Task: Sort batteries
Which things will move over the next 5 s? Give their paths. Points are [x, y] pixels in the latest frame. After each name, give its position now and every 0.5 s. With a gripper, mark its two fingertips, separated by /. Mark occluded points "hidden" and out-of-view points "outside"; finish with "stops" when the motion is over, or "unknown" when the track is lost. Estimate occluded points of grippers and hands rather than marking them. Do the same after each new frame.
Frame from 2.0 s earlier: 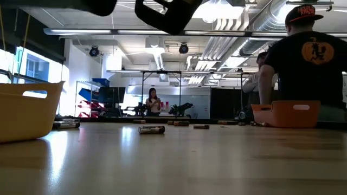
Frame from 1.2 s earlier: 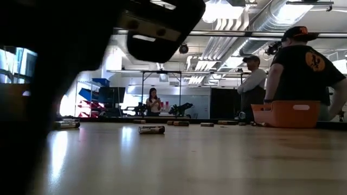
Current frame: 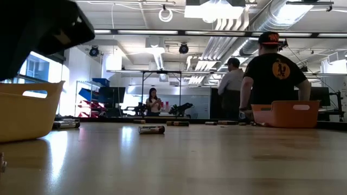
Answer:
copper and black battery: [1, 163] [3, 163] [5, 162] [55, 135] [105, 108] hidden hidden hidden hidden hidden hidden
robot's left gripper: outside [6, 133]/outside outside [21, 193]/outside [123, 52]/[122, 49] outside outside [3, 17]/outside [146, 17]/[146, 15] [186, 45]/[187, 45] [217, 44]/[217, 43]
robot's right gripper: outside outside outside outside outside outside outside outside [181, 8]/[181, 8] [200, 23]/[200, 23] [227, 34]/[227, 34]

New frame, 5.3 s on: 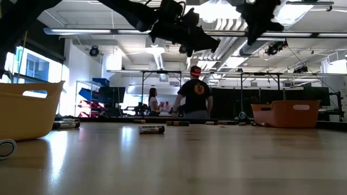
orange plastic basket: [286, 114] [286, 114] [282, 114] [262, 114] stops
copper and black battery: [262, 124] [262, 124] [257, 124] [229, 124] [204, 124] [188, 124] [191, 124] stops
robot's left gripper: [217, 44]/[217, 43] [220, 40]/[220, 39] [223, 37]/[223, 36] [215, 44]/[215, 43] [229, 49]/[229, 49] [244, 74]/[244, 74] [230, 46]/[230, 46] [172, 59]/[172, 54] [92, 89]/[94, 86] [83, 108]/[90, 109] [76, 122]/[83, 123]
robot's right gripper: [249, 47]/[249, 47] [276, 107]/[276, 107] [265, 119]/[265, 119] [242, 110]/[242, 110] [246, 50]/[246, 50] [246, 33]/[246, 33] [244, 31]/[244, 31] [226, 35]/[228, 38] [215, 34]/[218, 43] [212, 38]/[216, 47] [211, 41]/[216, 50]

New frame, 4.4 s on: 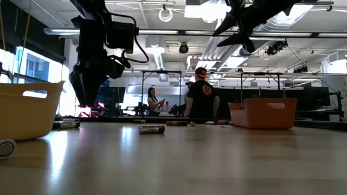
silver and black battery: [5, 150] [5, 150] [5, 150] [5, 150] [5, 150] [5, 150] [5, 150] [5, 150] [5, 150] [11, 148] [79, 3]
silver and black battery: [68, 125] [71, 124] [75, 124] [79, 71] hidden hidden hidden hidden hidden hidden hidden
robot's left gripper: [84, 107]/[90, 107] [72, 122]/[78, 123] [70, 129]/[74, 129] [106, 75]/[107, 74] [14, 26]/[12, 23] outside [94, 35]/[59, 24] [90, 48]/[43, 30] [40, 118]/outside [18, 159]/outside outside
robot's right gripper: [212, 37]/[216, 46] [211, 41]/[216, 50] [211, 41]/[215, 49] [211, 40]/[215, 49] [211, 40]/[215, 48] [211, 36]/[214, 46] [213, 5]/[214, 18] outside/[225, 1] outside/[224, 3] stops

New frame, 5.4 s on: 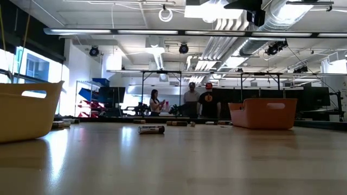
silver and black battery: [151, 130] [151, 130] [151, 130] [151, 130] [138, 128] [102, 52] hidden hidden hidden hidden hidden
robot's left gripper: outside outside [142, 42]/[137, 27] [162, 116]/[164, 115] [146, 136]/[147, 136] [120, 41]/[120, 40] outside outside [69, 44]/[64, 27] [81, 43]/[78, 29] [86, 45]/[84, 32]
robot's right gripper: outside/[224, 6] outside/[223, 8] [220, 3]/[223, 16] [220, 10]/[223, 21] [222, 13]/[225, 24] [222, 14]/[225, 24] [222, 14]/[226, 25] [225, 16]/[229, 27] outside outside outside

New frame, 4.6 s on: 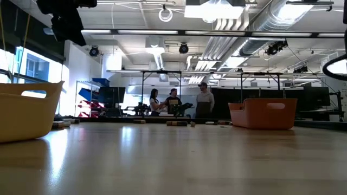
orange plastic basket: [263, 114] [263, 114] [263, 114] [263, 114] [263, 114] [263, 114] [263, 114] [251, 114] [246, 113] [242, 114] [242, 114]
copper-tipped battery: hidden hidden [271, 132] [190, 127] [146, 124] [116, 122] [99, 121] [88, 120] stops
silver and black battery: hidden hidden hidden hidden hidden [344, 130] [324, 128] [304, 127] [296, 126] [308, 128] [320, 128]
robot's left gripper: [84, 45]/[82, 31] [87, 44]/[86, 31] [89, 44]/[88, 32] [91, 44]/[89, 33] [93, 45]/[92, 34] [97, 42]/[95, 31] stops
robot's right gripper: outside outside outside outside outside [312, 107]/[312, 107] [346, 118]/[346, 118] [301, 118]/[301, 118] [295, 122]/[295, 122] [299, 131]/[299, 131] [290, 107]/[290, 107]

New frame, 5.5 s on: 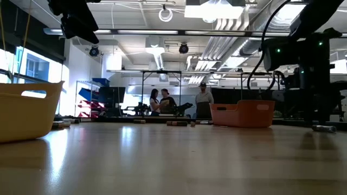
silver and black battery: [324, 129] [325, 130] [329, 131] [339, 132] [346, 133] [346, 133] [346, 133] [346, 133] [346, 133] hidden hidden
robot's left gripper: [98, 43]/[98, 32] [98, 43]/[99, 31] [95, 41]/[95, 28] [94, 41]/[93, 27] [94, 41]/[92, 28] [97, 43]/[97, 30] [99, 43]/[101, 30] [102, 42]/[106, 29] [101, 41]/[105, 26] outside outside
robot's right gripper: [310, 126]/[323, 124] [313, 136]/[327, 134] [308, 129]/[311, 128] [310, 104]/[329, 107] [340, 125]/outside outside outside outside outside [284, 96]/[283, 96] [139, 49]/[140, 50]

